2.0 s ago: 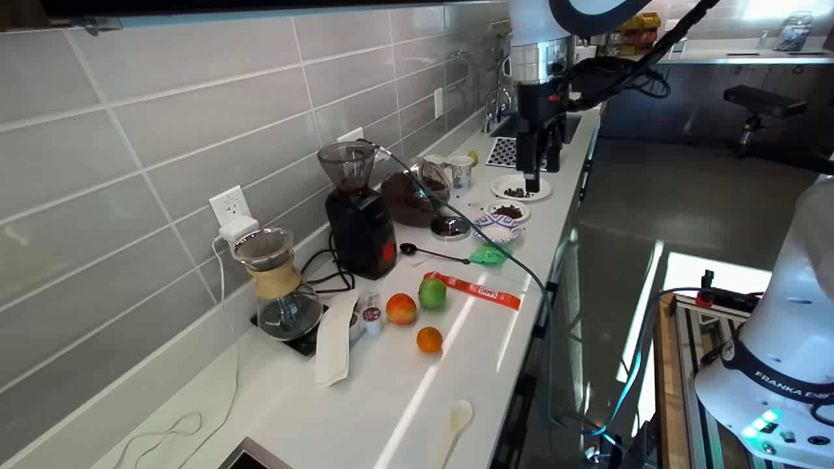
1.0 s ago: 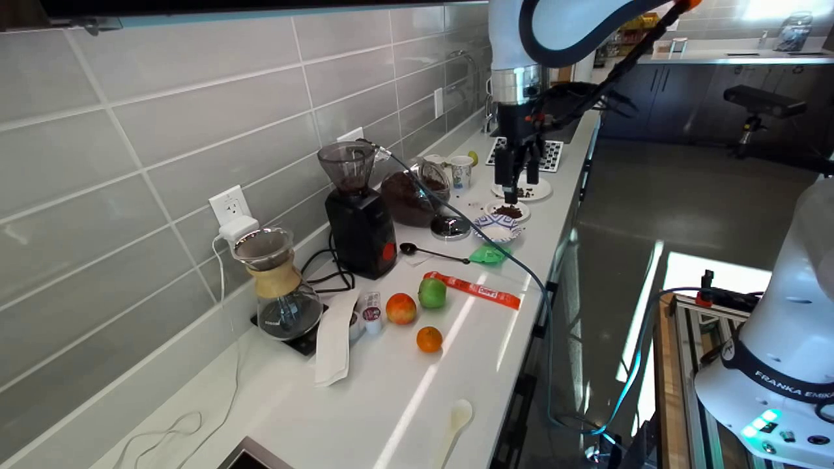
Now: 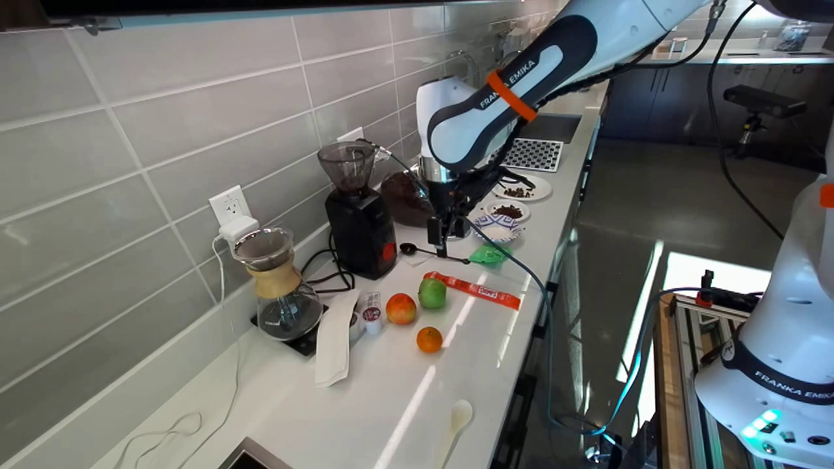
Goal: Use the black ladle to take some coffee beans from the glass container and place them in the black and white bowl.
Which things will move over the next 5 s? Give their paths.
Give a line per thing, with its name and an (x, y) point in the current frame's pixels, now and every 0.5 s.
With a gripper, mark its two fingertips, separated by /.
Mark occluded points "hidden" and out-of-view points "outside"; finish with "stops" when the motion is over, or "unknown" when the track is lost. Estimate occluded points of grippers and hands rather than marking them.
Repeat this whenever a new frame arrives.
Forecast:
gripper: (459, 237)/(444, 256) (443, 237)/(427, 256) (428, 239)/(413, 259) (427, 238)/(412, 259) (426, 242)/(411, 264) (428, 246)/(413, 267) (427, 248)/(412, 269) (424, 251)/(412, 268) (422, 252)/(412, 265) (434, 244)/(417, 264) (436, 249)/(419, 267)

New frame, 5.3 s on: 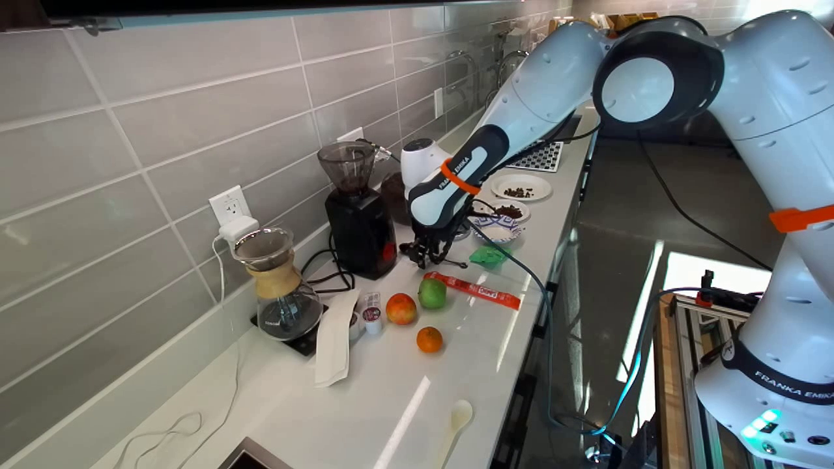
black ladle: (433, 255) (431, 257) (430, 258) (437, 254) (463, 238) (488, 223) (507, 190) (511, 173) (511, 171) (503, 168) (493, 165)
gripper: (435, 252)/(422, 267) (432, 258)/(429, 262) (431, 259)/(429, 261) (435, 260)/(434, 262) (465, 246)/(464, 248) (488, 227)/(487, 229) (508, 194)/(507, 196) (513, 172)/(511, 173) (512, 174)/(510, 175) (516, 159)/(514, 161) (500, 157)/(499, 160)

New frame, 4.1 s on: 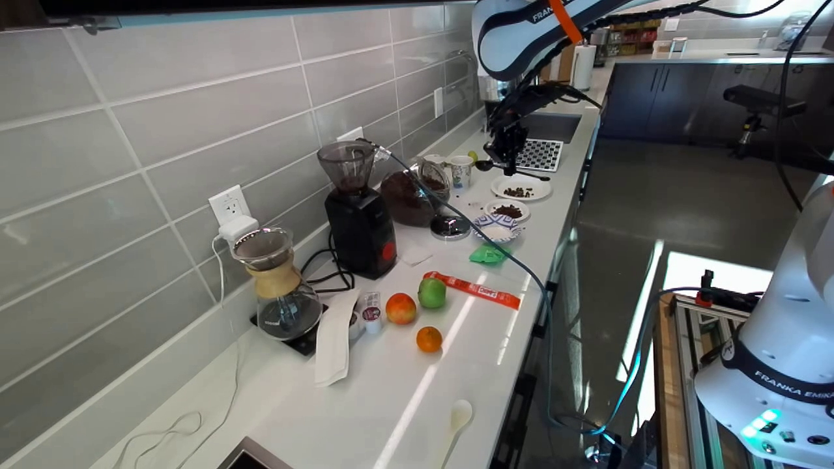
black ladle: (511, 171) (500, 167) (490, 164) (486, 164) (479, 173) (470, 176) (461, 176) (453, 176) (448, 179) stops
gripper: (512, 173)/(510, 174) (515, 158)/(514, 160) (492, 159)/(492, 162) (488, 162)/(487, 164) (482, 174)/(481, 176) (470, 176)/(470, 178) (461, 177)/(461, 179) (453, 173)/(453, 175) (453, 176)/(453, 178) (456, 172)/(456, 174) (461, 176)/(461, 178)

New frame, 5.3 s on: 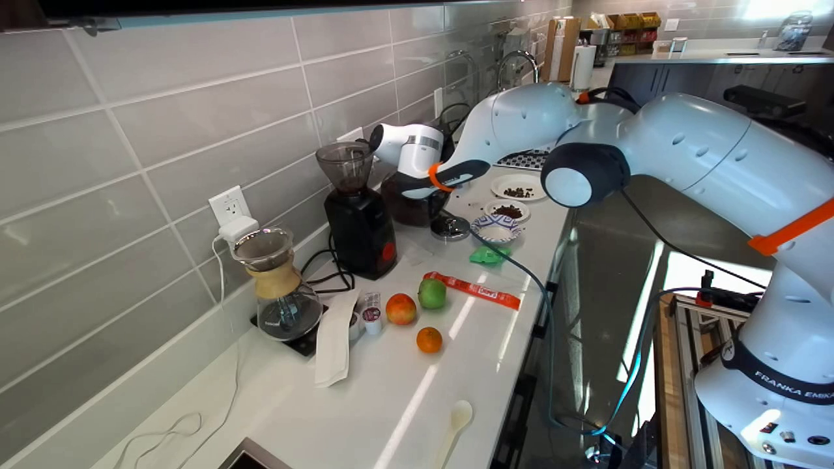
gripper: (460, 178)/(460, 180) (458, 182)/(459, 185) (456, 188)/(456, 190) (452, 191)/(452, 193) (451, 191)/(451, 194) (449, 193)/(448, 195) (446, 195)/(445, 196) (444, 191)/(443, 193) (445, 186)/(443, 188) (448, 185)/(446, 187) (456, 186)/(455, 188)

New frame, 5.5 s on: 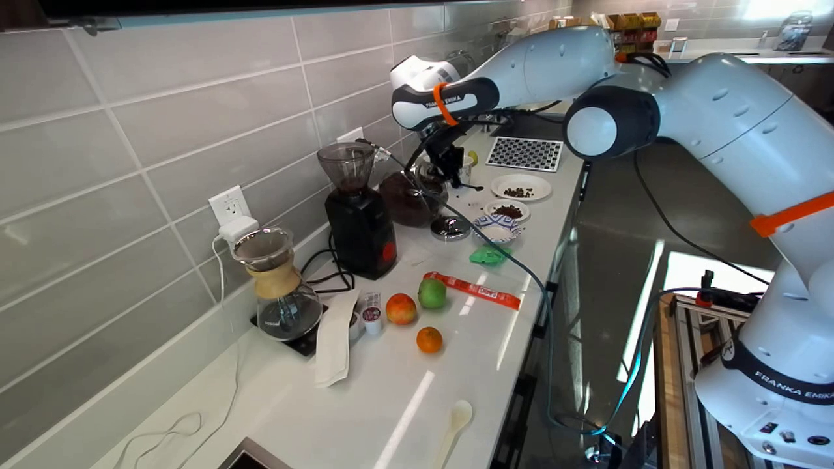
black ladle: (452, 180) (458, 182) (463, 184) (472, 189) (492, 201) (504, 209) (508, 210) stops
scoop of coffee beans: (431, 171) (437, 172) (443, 173) (452, 175) (473, 186) (484, 195) (487, 199) (487, 201) stops
gripper: (460, 184)/(458, 186) (454, 185)/(452, 187) (466, 192)/(464, 194) (479, 192)/(476, 194) (501, 207)/(498, 208) (521, 218)/(518, 220) (522, 216)/(519, 218) (525, 208)/(522, 211) (527, 205)/(525, 207) stops

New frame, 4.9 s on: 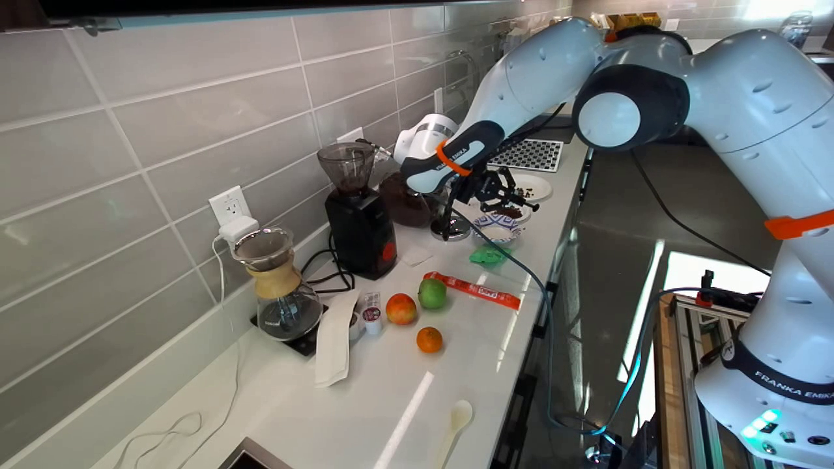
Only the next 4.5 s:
black ladle: (509, 206) (517, 203) (517, 201) (520, 198) (521, 196) (520, 193) (521, 189) (523, 185) stops
scoop of coffee beans: (487, 207) (496, 206) (496, 205) (499, 206) (500, 223) (499, 233) stops
gripper: (524, 199)/(522, 202) (533, 193)/(531, 196) (532, 188)/(531, 191) (534, 183)/(534, 186) (535, 180)/(534, 183) (531, 178)/(531, 181) (528, 174)/(528, 177) (527, 168)/(528, 172) (529, 164)/(530, 167) (530, 155)/(532, 158)

